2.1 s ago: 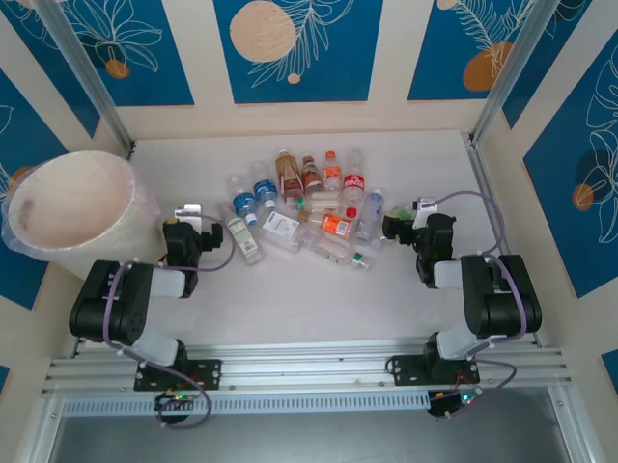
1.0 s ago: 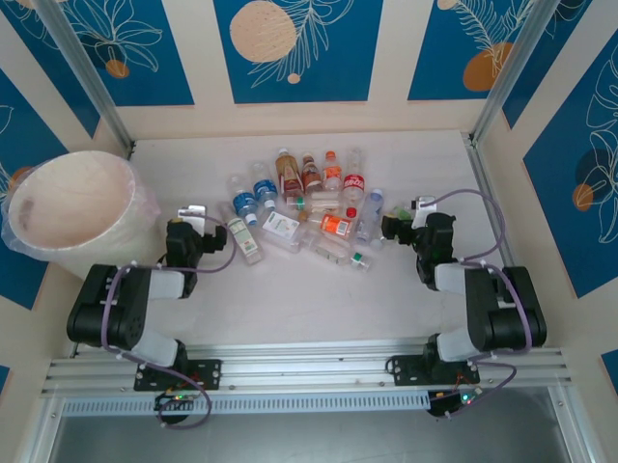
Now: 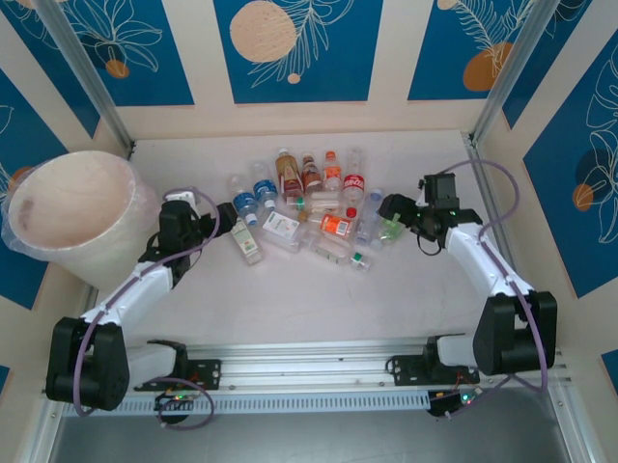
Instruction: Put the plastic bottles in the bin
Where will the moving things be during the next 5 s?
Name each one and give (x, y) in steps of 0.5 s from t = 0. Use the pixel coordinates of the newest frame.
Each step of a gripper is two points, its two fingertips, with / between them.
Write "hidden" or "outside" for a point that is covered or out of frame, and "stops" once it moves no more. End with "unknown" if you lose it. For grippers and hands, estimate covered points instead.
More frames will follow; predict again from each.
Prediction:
green-label bottle: (391, 227) (391, 227) (393, 231) (403, 221) (350, 209) (310, 214) (293, 218) (261, 192) (221, 159) hidden (109, 197)
robot's left gripper: (200, 217)/(229, 206) (200, 218)/(229, 207) (201, 220)/(230, 209) (232, 211)/(257, 204) (283, 196)/(302, 190) (289, 193)/(311, 187) (287, 192)/(301, 189) (256, 173)/(272, 171) (161, 118)/(188, 116) (39, 133)/(65, 119) (67, 184)/(85, 169)
robot's right gripper: (390, 209)/(419, 224) (385, 227)/(412, 240) (387, 231)/(407, 242) (395, 226)/(411, 233) (349, 208)/(364, 209) (302, 221)/(315, 216) (287, 232)/(303, 221) (319, 218)/(343, 202) (380, 193)/(407, 207) (378, 190)/(404, 206) (379, 180)/(404, 197)

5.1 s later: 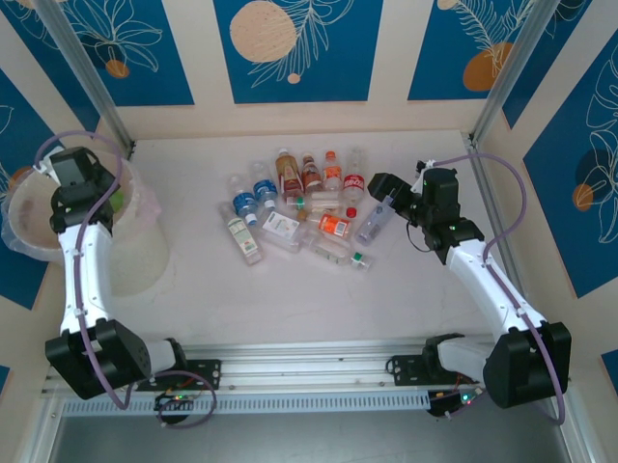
clear bluish bottle: (375, 221) (375, 221) (375, 221) (374, 221) (373, 222) (374, 221) (385, 207) (367, 196) (327, 195) (303, 198) (298, 200)
robot's left gripper: (75, 191)/(93, 175) (80, 212)/(103, 183) (90, 187)/(116, 157) (129, 160)/(152, 140) (241, 170)/(264, 166) (237, 186)/(265, 183) (236, 193)/(264, 189) (267, 201)/(289, 196) (298, 191)/(317, 189) (292, 168)/(315, 166) (298, 176)/(313, 174)
robot's right gripper: (378, 180)/(403, 197) (372, 180)/(396, 197) (379, 201)/(406, 219) (365, 222)/(389, 238) (361, 225)/(384, 239) (366, 224)/(382, 233) (378, 222)/(389, 228) (360, 209)/(370, 211) (321, 214)/(329, 213) (303, 224)/(310, 221) (297, 220)/(305, 217)

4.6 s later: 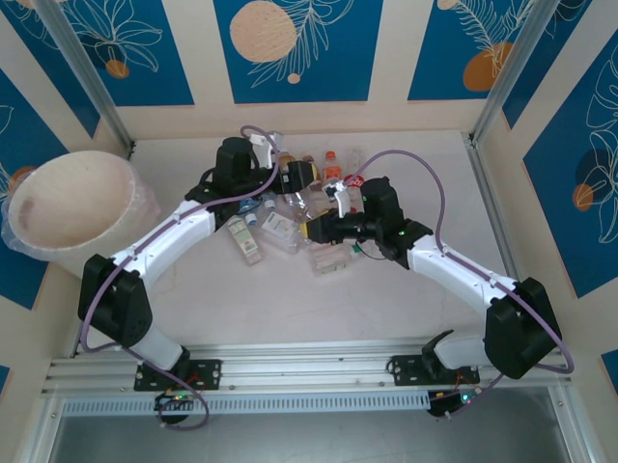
clear bluish bottle: (300, 198) (297, 201) (285, 198) hidden hidden hidden hidden hidden hidden hidden hidden
robot's left gripper: (293, 171)/(315, 169) (299, 177)/(312, 174) (284, 171)/(296, 169) (198, 141)/(219, 140) (103, 125)/(132, 120) outside/(21, 164) (17, 213)/(38, 199) (46, 226)/(75, 209) (41, 211)/(80, 185) (152, 161)/(187, 147) (204, 176)/(228, 171)
robot's right gripper: (302, 224)/(309, 220) (296, 221)/(306, 216) (297, 212)/(319, 200) (344, 191)/(375, 197) (355, 190)/(384, 203) (346, 186)/(375, 199) (344, 186)/(372, 199) (343, 189)/(371, 202) (346, 191)/(374, 205) (360, 221)/(388, 241) (361, 242)/(374, 266)

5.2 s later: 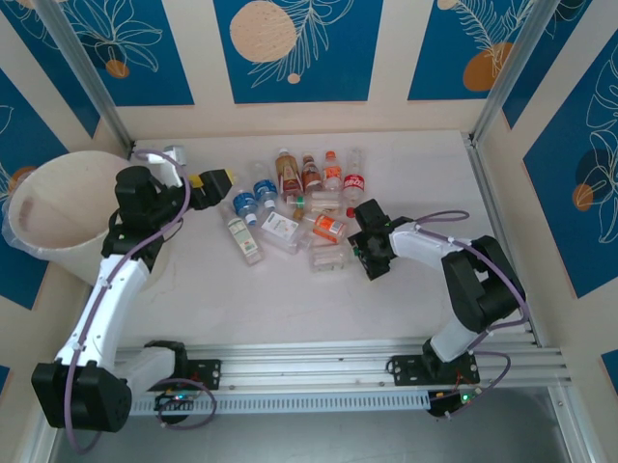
clear bottle with green neck band: (337, 256) (335, 272) (335, 271) (334, 271) (333, 262) (328, 238) (313, 219) (298, 208) (272, 189) (186, 167) (101, 164)
robot's left gripper: (205, 176)/(229, 170) (209, 177)/(232, 172) (216, 183)/(238, 176) (217, 186)/(239, 179) (252, 199)/(276, 198) (296, 213)/(317, 224) (320, 222)/(330, 232) (314, 214)/(326, 223) (273, 193)/(291, 199) (179, 172)/(203, 172) (77, 178)/(103, 166)
robot's right gripper: (361, 246)/(372, 269) (368, 255)/(373, 269) (366, 238)/(378, 268) (359, 248)/(366, 270) (359, 241)/(363, 253) (346, 200)/(354, 209) (328, 180)/(337, 186) (333, 173)/(356, 188) (353, 182)/(382, 191) (362, 184)/(389, 196) (359, 183)/(386, 193)

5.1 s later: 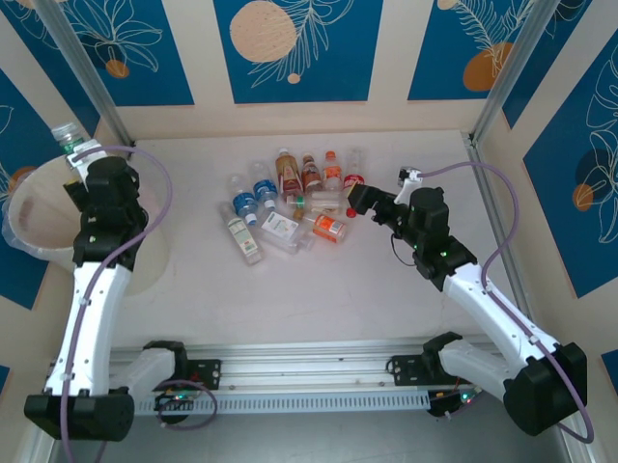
slim white-label bottle: (241, 234) (241, 234) (241, 234) (241, 234) (241, 234) (241, 234) (241, 234) (240, 231) (235, 223) (225, 209) (190, 171)
robot's left gripper: (72, 183)/(97, 171) (65, 216)/(85, 203) (72, 229)/(102, 208) (81, 197)/(120, 173) (162, 162)/(203, 152) (223, 199)/(258, 190) (206, 213)/(227, 199) (222, 217)/(236, 209) (224, 204)/(235, 199) (221, 177)/(233, 175) (179, 133)/(194, 132)
robot's right gripper: (358, 184)/(385, 194) (356, 186)/(381, 196) (349, 188)/(374, 199) (349, 187)/(374, 199) (354, 191)/(381, 204) (356, 195)/(383, 208) (360, 200)/(387, 213) (363, 201)/(390, 215) (366, 203)/(393, 217) (363, 201)/(389, 212) (362, 197)/(388, 207)

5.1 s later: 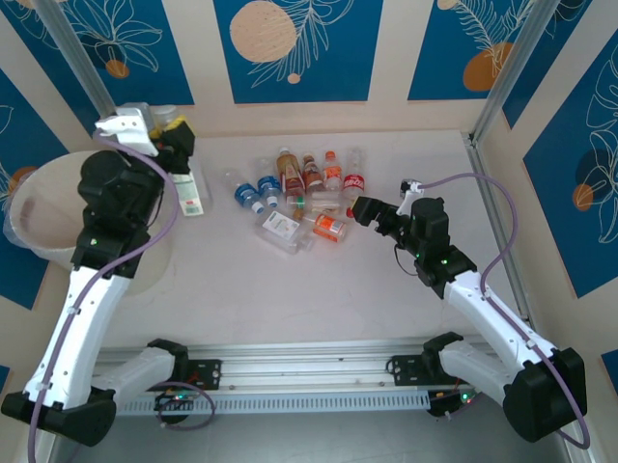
slim white-label bottle: (183, 164) hidden hidden (101, 183) hidden hidden hidden hidden hidden hidden hidden
robot's left gripper: (160, 120)/(177, 118) (54, 104)/(74, 96) (24, 147)/(39, 136) (56, 163)/(67, 151) (71, 180)/(90, 157) (72, 160)/(100, 131) (137, 144)/(174, 127) (182, 166)/(215, 157) (192, 172)/(224, 164) (198, 173)/(229, 166) (248, 189)/(276, 187)
robot's right gripper: (362, 197)/(388, 207) (362, 197)/(388, 206) (361, 200)/(388, 209) (358, 201)/(384, 211) (354, 203)/(380, 213) (350, 206)/(376, 215) (334, 221)/(361, 215) (322, 225)/(340, 209) (331, 240)/(343, 223) (335, 245)/(344, 232) (336, 239)/(350, 230)

